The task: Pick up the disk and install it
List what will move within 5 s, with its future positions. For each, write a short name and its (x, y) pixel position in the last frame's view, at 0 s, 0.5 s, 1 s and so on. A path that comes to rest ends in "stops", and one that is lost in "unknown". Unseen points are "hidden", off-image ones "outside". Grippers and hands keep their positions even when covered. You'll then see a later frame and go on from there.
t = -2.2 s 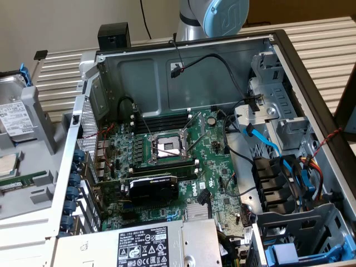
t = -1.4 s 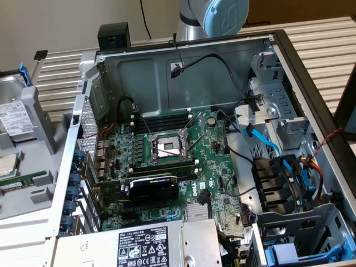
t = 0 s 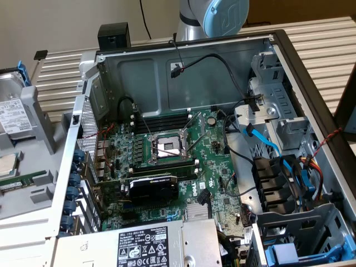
hard disk in blue caddy: (12, 105) (11, 102) (9, 100) (8, 97) (7, 94) (5, 91) (4, 88) (3, 85) (1, 80) (1, 73) (0, 67)

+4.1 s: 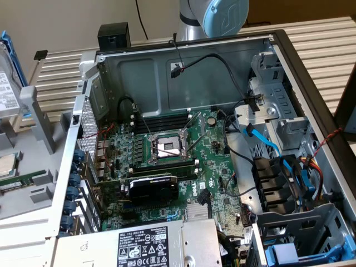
hard disk in blue caddy: (1, 78) (0, 72) (0, 67) (0, 62) (0, 56) (0, 51) (0, 46) (0, 40) (1, 35) (1, 30) (2, 24)

